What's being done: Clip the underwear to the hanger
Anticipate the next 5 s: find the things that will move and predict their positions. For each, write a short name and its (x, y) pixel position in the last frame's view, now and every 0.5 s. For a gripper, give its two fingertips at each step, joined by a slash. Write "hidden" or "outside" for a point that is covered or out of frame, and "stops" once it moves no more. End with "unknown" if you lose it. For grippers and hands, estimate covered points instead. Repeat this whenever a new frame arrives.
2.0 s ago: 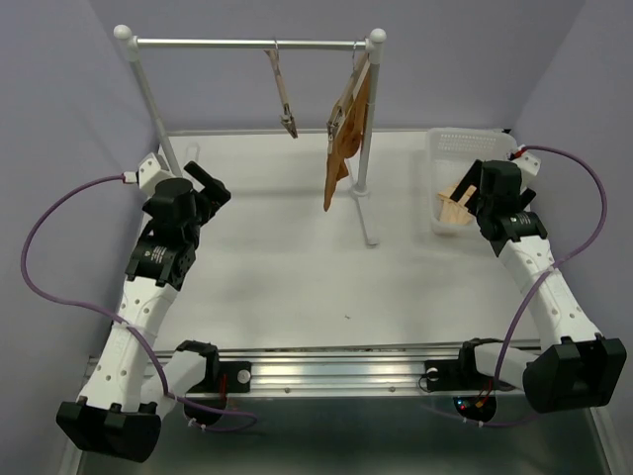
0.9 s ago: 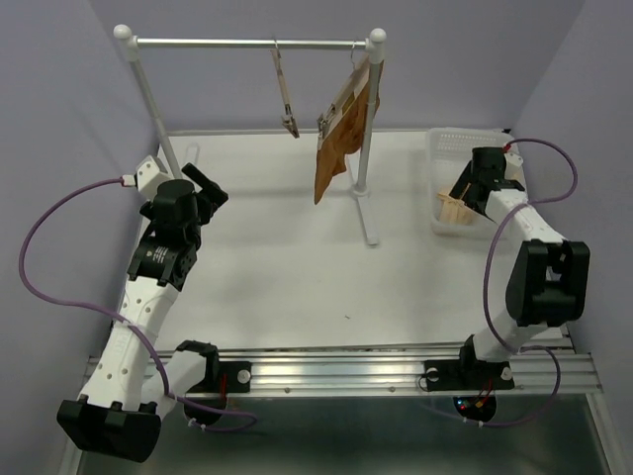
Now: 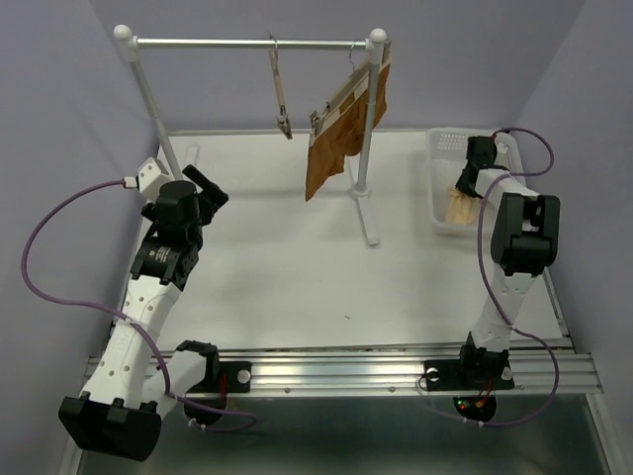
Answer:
beige underwear: (469, 199) (444, 168) (353, 252) (328, 274) (328, 274) (328, 274) (331, 274) (332, 272) (343, 259) (348, 256) (340, 252)
robot's left gripper: (188, 210)/(215, 186) (195, 215)/(222, 192) (200, 231)/(226, 207) (239, 262)/(264, 242) (270, 260)/(289, 247) (290, 253)/(290, 253) (290, 253)/(290, 253) (288, 252)/(288, 252) (285, 251)/(285, 251) (285, 246)/(285, 246) (278, 238)/(278, 238)
robot's right gripper: (470, 191)/(470, 191) (435, 150)/(435, 150) (352, 237)/(378, 231) (360, 269)/(388, 258) (345, 306)/(369, 286) (347, 309)/(368, 293) (329, 296)/(347, 276) (333, 281)/(333, 281) (367, 232)/(367, 232) (362, 220)/(392, 209) (341, 297)/(365, 283)

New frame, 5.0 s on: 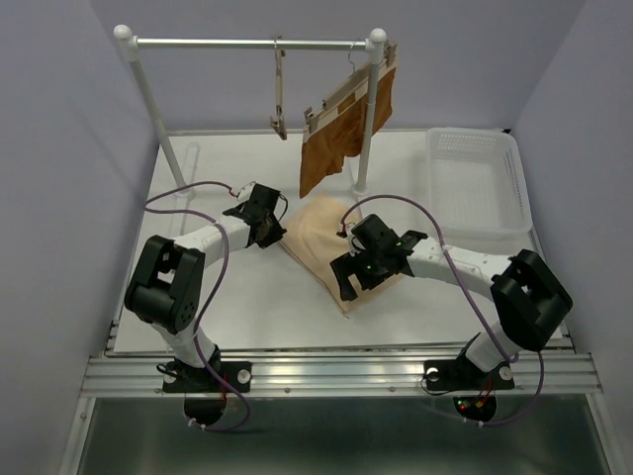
beige underwear: (339, 251) (328, 257) (333, 271) (333, 271) (333, 271) (332, 281) (331, 290) (331, 291) (334, 281) (332, 271) (331, 270)
robot's left gripper: (278, 238)/(278, 238) (274, 229)/(274, 229) (272, 228)/(283, 223) (283, 256)/(311, 244) (311, 317)/(338, 307) (298, 330)/(325, 314) (283, 321)/(312, 305) (297, 305)/(327, 293) (301, 303)/(330, 291) (291, 288)/(321, 276) (264, 213)/(298, 199)
robot's right gripper: (341, 299)/(364, 285) (321, 329)/(342, 312) (314, 345)/(334, 325) (330, 270)/(358, 263) (335, 282)/(361, 279) (344, 298)/(369, 297) (341, 295)/(364, 291) (325, 262)/(353, 260) (321, 244)/(348, 241) (322, 238)/(349, 233) (339, 224)/(368, 218)

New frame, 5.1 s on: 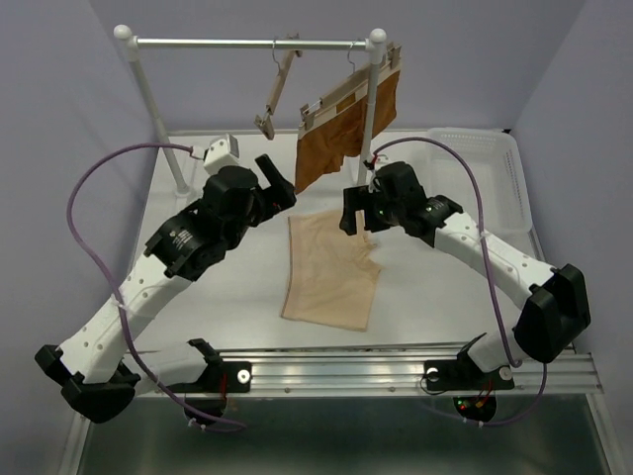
wooden clip hanger: (278, 85) (277, 87) (277, 84) (278, 82) (279, 79) (263, 72) (255, 102) (246, 174) (270, 232) (280, 229) (282, 228)
robot's left gripper: (257, 201)/(292, 186) (214, 98)/(259, 88) (249, 87)/(289, 91) (269, 95)/(280, 96) (272, 91)/(277, 92) (257, 85)/(263, 86) (251, 114)/(256, 115) (241, 195)/(246, 194) (267, 255)/(270, 254) (274, 251)/(276, 250) (276, 250)/(277, 250)
robot's right gripper: (341, 225)/(370, 219) (350, 227)/(379, 219) (351, 230)/(380, 222) (353, 229)/(383, 221) (354, 229)/(384, 220) (354, 230)/(384, 221) (358, 231)/(388, 222) (350, 235)/(378, 232) (332, 240)/(346, 238) (302, 237)/(314, 236) (286, 213)/(295, 213)

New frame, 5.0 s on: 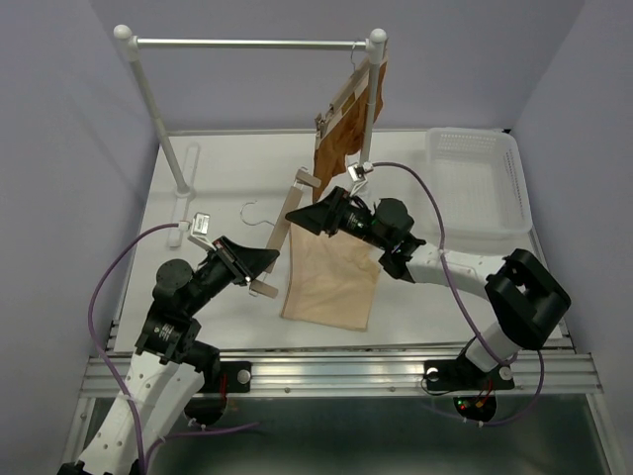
wooden clip hanger: (282, 228) (283, 226) (285, 222) (310, 217) (341, 212) (342, 214) (340, 212) (334, 211) (328, 210) stops
robot's left gripper: (276, 250)/(277, 250) (277, 248)/(278, 248) (278, 247)/(280, 246) (275, 256)/(288, 254) (289, 264)/(299, 265) (302, 262)/(309, 266) (308, 263)/(314, 268) stops
robot's right gripper: (286, 213)/(295, 213) (272, 215)/(275, 216) (275, 212)/(274, 213) (296, 209)/(296, 209) (332, 201)/(332, 201) (333, 203)/(333, 203) (331, 204)/(330, 204) (324, 201)/(324, 201) (317, 201)/(317, 202) stops

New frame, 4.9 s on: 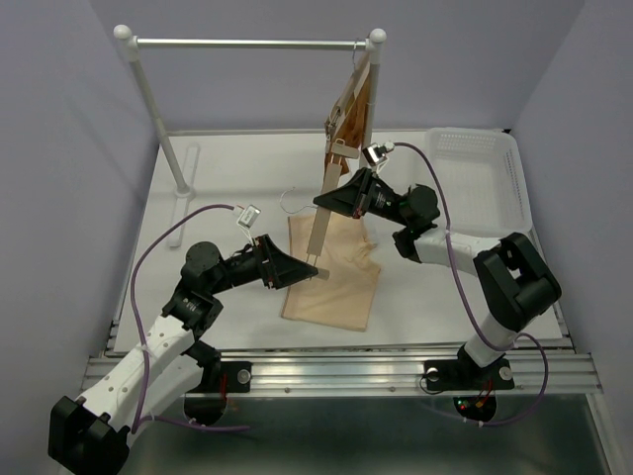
beige underwear: (331, 270) (331, 270) (331, 270) (331, 270) (331, 270) (331, 270) (331, 270) (331, 270) (334, 265) (340, 260) (343, 258)
wooden clip hanger: (324, 207) (327, 205) (325, 205) (324, 206) (324, 205) (311, 201) (297, 203) (270, 228) (260, 235) (259, 235) (260, 240)
robot's left gripper: (311, 266)/(317, 269) (309, 263)/(316, 265) (307, 265)/(316, 267) (307, 265)/(315, 267) (310, 265)/(310, 265) (303, 257)/(304, 257) (294, 255)/(295, 255) (275, 278)/(277, 276) (270, 277)/(272, 276) stops
robot's right gripper: (315, 198)/(314, 198) (318, 195)/(318, 195) (316, 196)/(316, 196) (315, 196)/(315, 197) (315, 196)/(315, 197) (313, 198)/(318, 201) (328, 218)/(340, 218) (315, 260)/(334, 258) (321, 265)/(344, 266) (332, 253)/(355, 251) (311, 295)/(327, 267)

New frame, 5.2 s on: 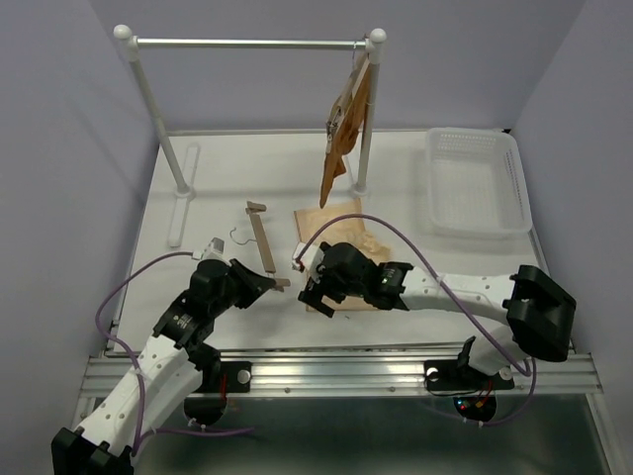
beige underwear: (343, 258) (343, 258) (343, 258) (341, 259) (336, 261) (336, 262) (333, 263) stops
wooden clip hanger: (261, 243) (260, 247) (263, 249) (263, 253) (265, 253) stops
robot's left gripper: (270, 283)/(272, 281) (270, 285)/(272, 283) (272, 286)/(274, 284) (273, 289)/(275, 287) (276, 288)/(278, 286) (278, 287)/(279, 285) (278, 287)/(279, 285) (277, 288)/(278, 285) (278, 290)/(280, 285) (273, 301)/(286, 277) (264, 295)/(279, 268)
robot's right gripper: (311, 303)/(324, 271) (312, 317)/(318, 287) (310, 305)/(311, 297) (305, 306)/(305, 306) (297, 294)/(297, 294) (296, 289)/(296, 289) (290, 294)/(290, 294) (289, 291)/(289, 291) (289, 290)/(289, 290) (287, 292)/(287, 292) (295, 295)/(295, 295)

